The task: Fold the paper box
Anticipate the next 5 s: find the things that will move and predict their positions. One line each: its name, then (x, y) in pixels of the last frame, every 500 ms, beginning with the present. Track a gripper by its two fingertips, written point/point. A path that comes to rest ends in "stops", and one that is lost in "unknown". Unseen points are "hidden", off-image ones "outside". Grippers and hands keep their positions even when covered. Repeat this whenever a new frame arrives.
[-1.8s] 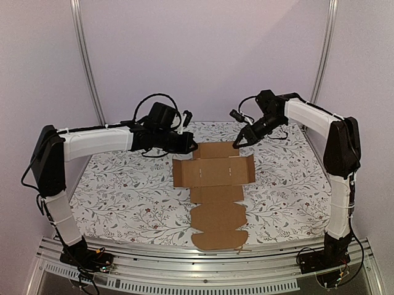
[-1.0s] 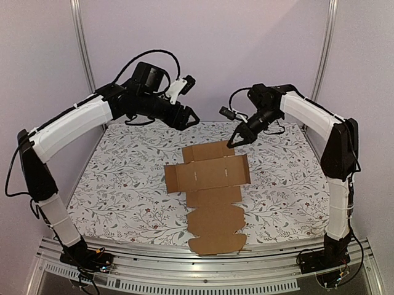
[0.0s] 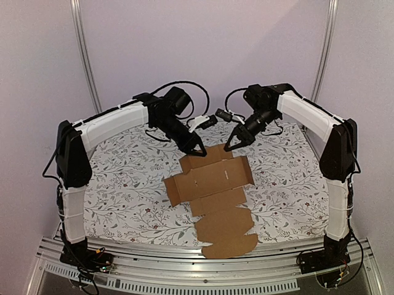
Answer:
brown cardboard box blank: (217, 197) (226, 198) (232, 190) (235, 184) (235, 183) (235, 185) (236, 187) (236, 190) (235, 194) (234, 199) (231, 202)
robot's left gripper: (204, 154)/(205, 155) (206, 162)/(206, 162) (199, 165)/(200, 165) (201, 159)/(201, 159) (201, 160)/(201, 160) (199, 162)/(199, 162) (199, 164)/(199, 164) (200, 168)/(201, 168) (201, 171)/(201, 171) (202, 172)/(202, 172) (194, 166)/(198, 168)
robot's right gripper: (225, 150)/(226, 150) (225, 149)/(226, 148) (226, 141)/(227, 140) (220, 138)/(222, 136) (213, 141)/(216, 139) (211, 149)/(213, 146) (208, 155)/(210, 152) (204, 162)/(207, 157) (203, 166)/(207, 160) (206, 170)/(208, 167) (209, 170)/(210, 170)

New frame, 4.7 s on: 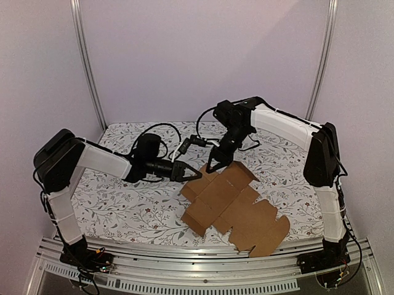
brown cardboard box blank: (231, 207) (230, 197) (228, 188) (225, 190) (224, 191) (223, 192) (222, 193) (222, 196) (222, 198) stops
robot's left gripper: (201, 175)/(201, 176) (182, 155)/(188, 159) (179, 168)/(186, 166) (192, 156)/(196, 154) (198, 156)/(200, 154) (202, 152)/(202, 152) (202, 154)/(202, 153) (199, 158)/(201, 157) (188, 140)/(195, 142) (195, 151)/(201, 155) (204, 162)/(204, 162)
robot's right gripper: (208, 172)/(208, 172) (217, 157)/(217, 157) (222, 144)/(222, 145) (220, 147)/(220, 147) (220, 147)/(220, 147) (220, 148)/(220, 148) (220, 150)/(220, 151) (219, 153)/(219, 153) (217, 156)/(217, 157) stops

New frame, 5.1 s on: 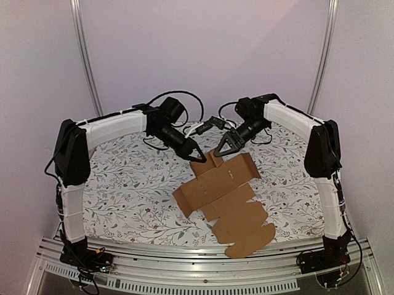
brown cardboard box blank: (225, 200) (221, 191) (224, 186) (227, 176) (228, 173) (229, 172) (229, 171) (229, 173) (227, 182) (224, 191) (222, 193)
robot's left gripper: (204, 161)/(204, 161) (195, 152)/(195, 152) (189, 165)/(189, 165) (189, 156)/(190, 156) (190, 154)/(190, 154) (189, 154)/(189, 154) (190, 154)/(190, 154) (189, 155)/(189, 154) (189, 160)/(189, 160) (185, 177)/(185, 177) (183, 180)/(183, 180)
robot's right gripper: (216, 155)/(217, 156) (257, 131)/(260, 133) (254, 156)/(259, 158) (242, 171)/(248, 167) (243, 169)/(250, 162) (244, 162)/(249, 151) (241, 163)/(247, 152) (240, 165)/(243, 159) (233, 174)/(234, 171) (229, 185)/(230, 182) (229, 185)/(230, 184)

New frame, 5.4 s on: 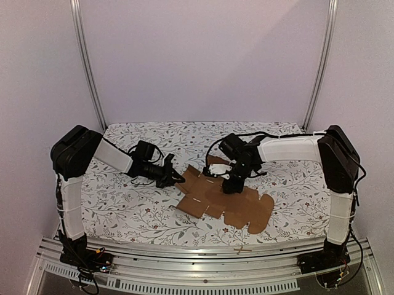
robot's left gripper: (183, 181)/(184, 180) (183, 181)/(184, 181) (183, 181)/(184, 181) (185, 177)/(185, 176) (194, 162)/(194, 161) (190, 135)/(200, 135) (205, 204)/(208, 205) (198, 210)/(200, 211) (199, 208)/(202, 209) (203, 203)/(205, 204) (213, 195)/(216, 196)
robot's right gripper: (225, 193)/(226, 188) (223, 201)/(225, 194) (224, 196)/(227, 193) (226, 192)/(227, 192) (229, 186)/(230, 186) (233, 190)/(233, 190) (230, 194)/(230, 194) stops

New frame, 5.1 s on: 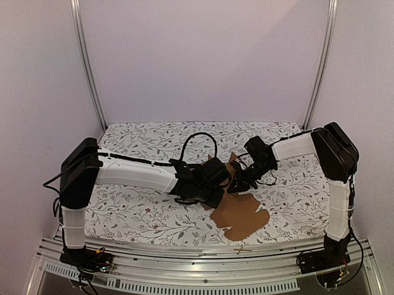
robot's left gripper: (212, 195)/(214, 196) (195, 208)/(199, 210) (200, 208)/(203, 210) (207, 197)/(212, 199) (208, 195)/(216, 198) (197, 205)/(213, 204) (201, 206)/(216, 202) (205, 204)/(218, 199) (212, 195)/(225, 191) (218, 195)/(231, 191) (221, 195)/(234, 191)

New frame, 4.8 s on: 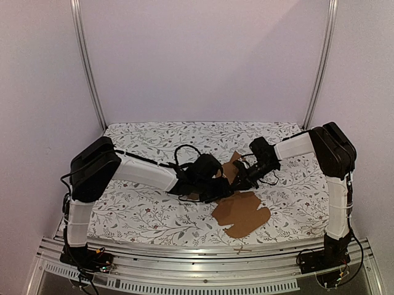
brown cardboard box blank: (225, 193) (225, 193) (225, 194) (225, 195) (223, 196) (218, 198) (212, 200) (209, 202) stops
robot's left gripper: (219, 196)/(232, 192) (222, 195)/(233, 192) (221, 196)/(231, 196) (220, 196)/(228, 199) (219, 198)/(224, 203) (212, 197)/(219, 203) (194, 200)/(201, 204) (183, 188)/(189, 190) (176, 210)/(178, 210) (181, 205)/(182, 206) (191, 199)/(194, 200)
robot's right gripper: (230, 190)/(231, 190) (231, 190)/(232, 190) (234, 191)/(234, 192) (237, 196)/(238, 196) (246, 182)/(247, 182) (249, 178)/(249, 178) (234, 190)/(234, 190) (227, 195)/(227, 195) (222, 195)/(222, 195) (217, 198)/(217, 198) (217, 199)/(218, 199)

